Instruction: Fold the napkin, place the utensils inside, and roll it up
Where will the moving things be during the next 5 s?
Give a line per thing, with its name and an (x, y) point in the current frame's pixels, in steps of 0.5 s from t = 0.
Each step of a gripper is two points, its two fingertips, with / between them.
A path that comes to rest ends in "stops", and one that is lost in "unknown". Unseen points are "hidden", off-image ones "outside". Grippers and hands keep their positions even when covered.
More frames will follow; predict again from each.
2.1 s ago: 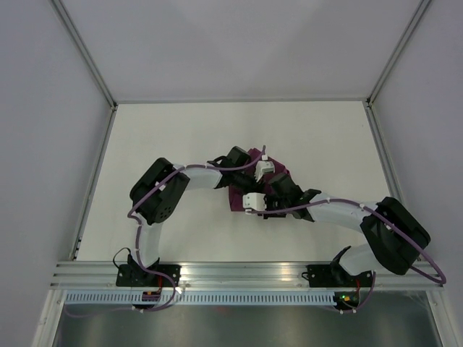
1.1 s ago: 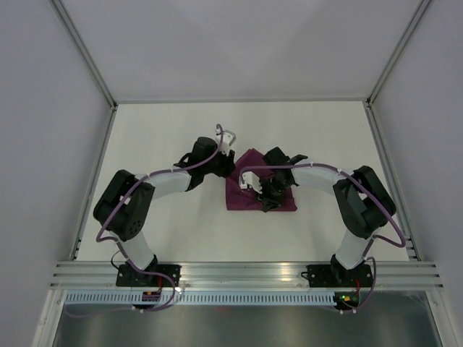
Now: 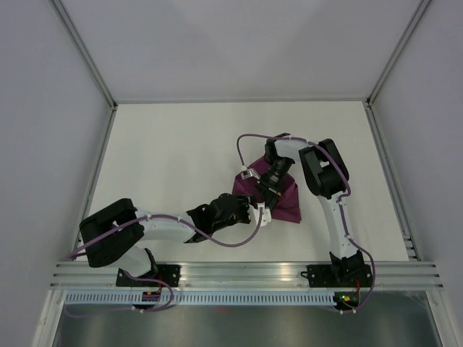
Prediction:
robot's left gripper: (255, 196)/(257, 207) (259, 207)/(259, 220) (265, 209)/(265, 217) (269, 211)/(268, 216) (269, 211)/(269, 211) (266, 215)/(266, 215) (264, 215)/(264, 215) (263, 216)/(263, 216) (263, 215)/(263, 215) (262, 212)/(262, 214) (255, 189)/(258, 193)
robot's right gripper: (267, 214)/(268, 214) (269, 214)/(269, 214) (270, 214)/(270, 214) (273, 214)/(273, 214) (274, 204)/(274, 201) (289, 179)/(291, 173) (284, 215)/(285, 204) (275, 224)/(274, 210) (271, 220)/(271, 211) (269, 216)/(269, 212) (266, 214)/(265, 211)

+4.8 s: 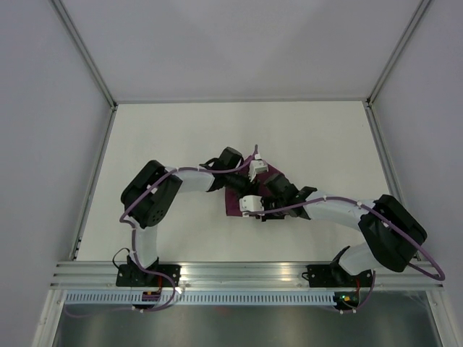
purple napkin: (258, 192) (258, 190) (260, 192) (266, 197) (269, 198) (272, 200) (274, 200) (281, 198) (273, 197) (270, 197) (268, 198)
robot's left gripper: (260, 203)/(262, 207) (229, 157)/(235, 161) (204, 135)/(213, 139) (251, 184)/(254, 195) (260, 212)/(260, 223) (264, 206)/(264, 219) (267, 211)/(267, 217) (271, 211)/(270, 216) (269, 214)/(269, 218) stops
robot's right gripper: (266, 215)/(266, 211) (266, 213)/(265, 210) (265, 214)/(265, 212) (267, 217)/(267, 216) (269, 217)/(269, 217) (270, 218)/(271, 218) (272, 218)/(272, 218) (276, 216)/(277, 215) (286, 175)/(290, 170) (304, 170)/(310, 162) (293, 204)/(297, 190)

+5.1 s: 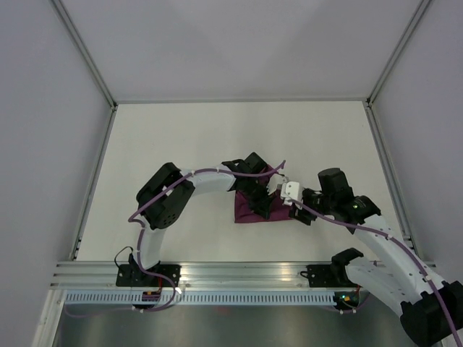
purple napkin: (268, 199) (268, 200) (268, 200) (268, 198) (268, 195) (267, 192) (268, 190) stops
robot's left gripper: (268, 217)/(268, 219) (268, 217)/(269, 218) (268, 217)/(269, 218) (268, 216)/(268, 217) (260, 199)/(262, 202) (248, 176)/(252, 178) (228, 173)/(233, 176) (228, 163)/(235, 169) (253, 187)/(256, 198) (264, 197)/(265, 208) (268, 197)/(268, 207)
robot's right gripper: (288, 215)/(290, 201) (278, 229)/(278, 215) (273, 223)/(272, 210) (273, 217)/(273, 213) (271, 214)/(271, 211) (271, 208)/(271, 205) (271, 206)/(271, 204) (271, 201)/(271, 198) stops

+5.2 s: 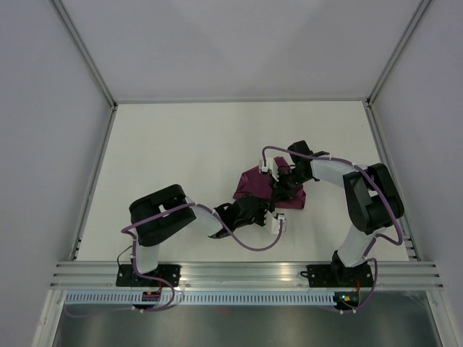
purple napkin: (271, 187) (274, 185) (273, 184) (273, 192) (266, 200) (265, 204) stops
robot's left gripper: (269, 200)/(269, 206) (272, 200)/(272, 203) (269, 203)/(269, 205) (269, 211)/(269, 213) (266, 216)/(266, 217) (266, 220)/(266, 221) (266, 217)/(266, 218) (267, 217)/(267, 218) (266, 217)/(266, 217) (266, 217)/(266, 217) (262, 208)/(263, 210)
robot's right gripper: (272, 200)/(272, 198) (275, 200)/(275, 196) (287, 183)/(292, 174) (299, 184)/(306, 178) (302, 181)/(309, 174) (302, 195)/(306, 183) (290, 216)/(292, 202) (273, 223)/(273, 211) (269, 224)/(269, 212) (269, 219)/(269, 214) (268, 214)/(268, 214)

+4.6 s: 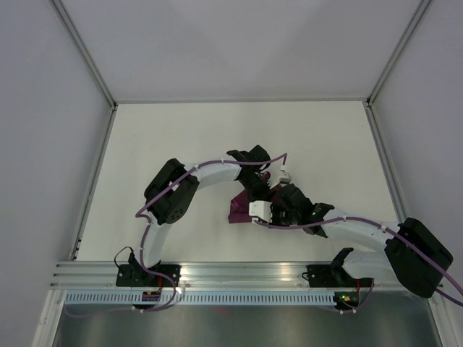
purple napkin: (264, 205) (263, 202) (265, 201) (268, 198) (267, 197) (268, 197) (273, 197) (275, 198) (276, 198) (276, 199) (273, 204)
robot's left gripper: (266, 216)/(266, 217) (253, 197)/(256, 200) (248, 192)/(253, 199) (261, 200)/(266, 212) (260, 206)/(264, 218) (264, 212)/(264, 212) (273, 214)/(273, 214) (270, 213)/(270, 213) (274, 211)/(274, 211) (271, 212)/(271, 212) (268, 216)/(268, 216)
robot's right gripper: (269, 216)/(269, 215) (269, 214)/(269, 214) (270, 214)/(270, 214) (273, 213)/(273, 213) (272, 212)/(272, 212) (273, 211)/(273, 211) (277, 209)/(278, 201) (294, 185)/(299, 174) (290, 214)/(293, 199) (283, 220)/(285, 204) (279, 220)/(280, 206)

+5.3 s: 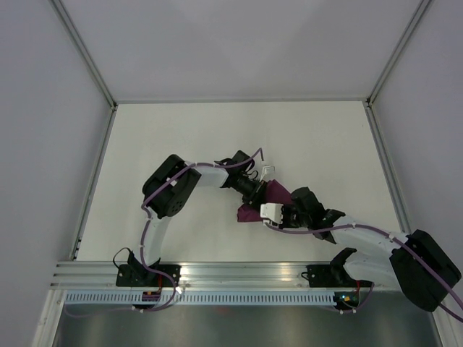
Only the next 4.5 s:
robot's left gripper: (266, 215)/(267, 216) (255, 207)/(259, 207) (238, 190)/(243, 192) (257, 196)/(264, 207) (266, 203)/(269, 216) (269, 207)/(270, 215) (272, 208)/(272, 210) (270, 206)/(270, 207) (270, 205)/(270, 205) (270, 209)/(270, 209)
robot's right gripper: (278, 216)/(278, 212) (272, 209)/(272, 208) (271, 206)/(271, 205) (270, 206)/(270, 205) (271, 210)/(271, 210) (273, 211)/(273, 211) (276, 211)/(275, 205) (281, 198)/(283, 185) (291, 199)/(295, 183) (284, 214)/(288, 197)

